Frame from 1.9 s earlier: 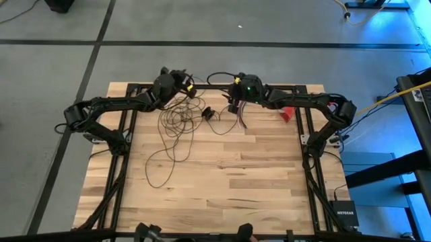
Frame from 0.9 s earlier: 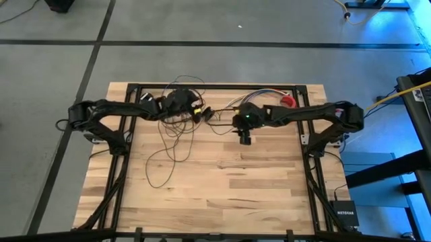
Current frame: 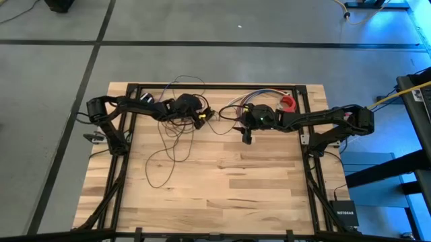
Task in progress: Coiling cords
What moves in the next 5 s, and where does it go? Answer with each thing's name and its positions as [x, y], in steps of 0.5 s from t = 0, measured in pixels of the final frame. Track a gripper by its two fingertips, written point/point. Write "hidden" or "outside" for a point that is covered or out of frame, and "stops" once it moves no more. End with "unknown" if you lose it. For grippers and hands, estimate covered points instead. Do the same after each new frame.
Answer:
black cord spool: [209, 114] [209, 114] [214, 116] [217, 116] [218, 116] [219, 117] [219, 118] [220, 119] [221, 121] [221, 123] [219, 124]
robot's left gripper: [203, 109]/[205, 113] [205, 112]/[205, 112] [209, 114]/[209, 114] [211, 111]/[211, 112] [213, 114]/[213, 114] [214, 114]/[214, 115] [214, 115]/[214, 115] [215, 116]/[215, 116] stops
robot's right gripper: [233, 128]/[234, 121] [228, 127]/[230, 120] [225, 133]/[228, 126] [228, 130]/[232, 125] [227, 125]/[231, 122] [228, 124]/[229, 123] [227, 127]/[231, 122] [229, 122]/[230, 122] [223, 125]/[224, 124] [217, 133]/[219, 130] [226, 137]/[229, 130]

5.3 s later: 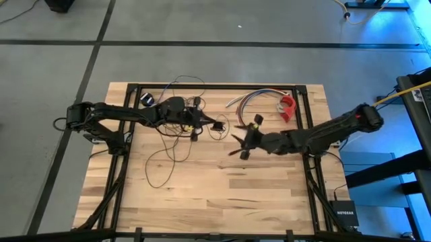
black cord spool: [218, 126] [219, 128] [217, 126] [218, 121] [217, 122] [212, 135] [200, 147] [195, 152] stops
robot's left gripper: [215, 122]/[215, 122] [217, 123]/[217, 123] [217, 120]/[217, 121] [217, 116]/[217, 117] [217, 118]/[217, 118] [217, 118]/[217, 118] [215, 119]/[214, 120] [200, 128]/[200, 135] [194, 126]/[196, 133] [193, 133]/[194, 140] [191, 141]/[192, 147]
robot's right gripper: [231, 134]/[234, 126] [222, 126]/[223, 118] [219, 123]/[220, 115] [219, 121]/[221, 113] [220, 120]/[220, 116] [221, 116]/[221, 116] [221, 121]/[222, 115] [218, 127]/[220, 118] [219, 129]/[220, 120] [218, 129]/[220, 120] [217, 133]/[217, 125]

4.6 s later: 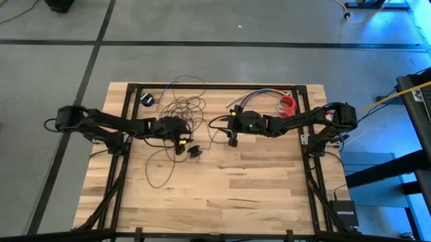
black cord spool: [195, 152] [197, 153] [198, 152] [197, 149] [197, 148] [198, 145] [199, 141] [200, 133] [202, 111] [203, 110] [205, 116]
robot's left gripper: [192, 134]/[194, 140] [191, 142]/[192, 149] [190, 148]/[191, 154] [191, 139]/[193, 146] [188, 135]/[189, 143] [193, 140]/[193, 147] [195, 143]/[195, 143] [196, 128]/[196, 129] [195, 110]/[196, 110] [196, 109]/[196, 109] [199, 114]/[199, 114]
robot's right gripper: [218, 129]/[220, 120] [217, 134]/[217, 125] [217, 134]/[217, 125] [217, 134]/[217, 125] [217, 134]/[217, 125] [217, 134]/[217, 125] [217, 134]/[217, 125] [217, 134]/[217, 125] [216, 125]/[218, 116] [216, 118]/[217, 116] [218, 113]/[218, 112]

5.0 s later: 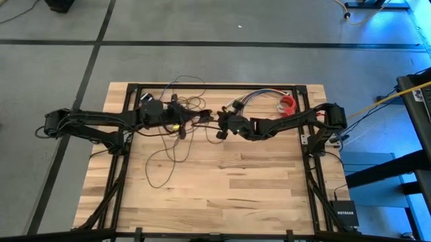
black cord spool: [205, 116] [207, 120] [205, 126] [204, 129] [204, 129] [203, 128] [206, 122] [212, 106] [211, 103] stops
robot's left gripper: [199, 114]/[199, 114] [200, 116]/[200, 116] [199, 124]/[199, 124] [200, 125]/[200, 125] [200, 125]/[200, 125] [200, 124]/[200, 124] [200, 123]/[200, 124] [198, 119]/[199, 126] [213, 119]/[215, 124] [220, 112]/[222, 118] [218, 113]/[219, 114]
robot's right gripper: [218, 113]/[218, 112] [212, 120]/[214, 118] [211, 120]/[213, 112] [205, 125]/[205, 117] [205, 126]/[205, 118] [206, 125]/[206, 122] [206, 120]/[206, 120] [216, 102]/[217, 102] stops

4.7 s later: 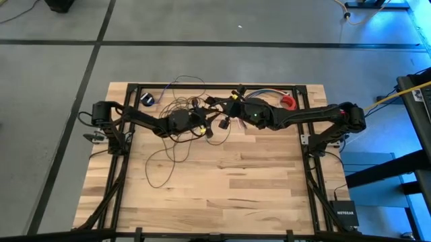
robot's left gripper: [219, 110]/[221, 113] [214, 111]/[214, 111] [206, 106]/[206, 106] [213, 118]/[214, 121] [220, 114]/[223, 119] [225, 111]/[227, 116] [222, 112]/[222, 113] [220, 116]/[221, 120] [218, 111]/[221, 116] [221, 115]/[222, 117] [221, 113]/[221, 113]

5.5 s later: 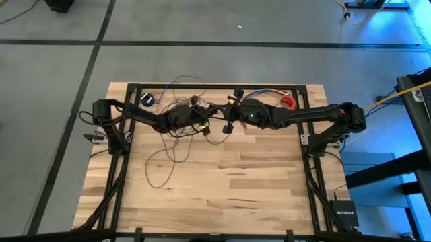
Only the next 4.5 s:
black cord spool: [212, 109] [219, 111] [221, 111] [220, 110] [220, 108] [218, 107] [219, 106] [219, 107] stops
robot's left gripper: [216, 110]/[216, 110] [212, 104]/[212, 104] [214, 110]/[214, 110] [221, 112]/[223, 117] [226, 107]/[228, 113] [228, 104]/[230, 109] [228, 106]/[230, 110] [227, 107]/[227, 107] [214, 101]/[214, 101] [205, 103]/[205, 103]

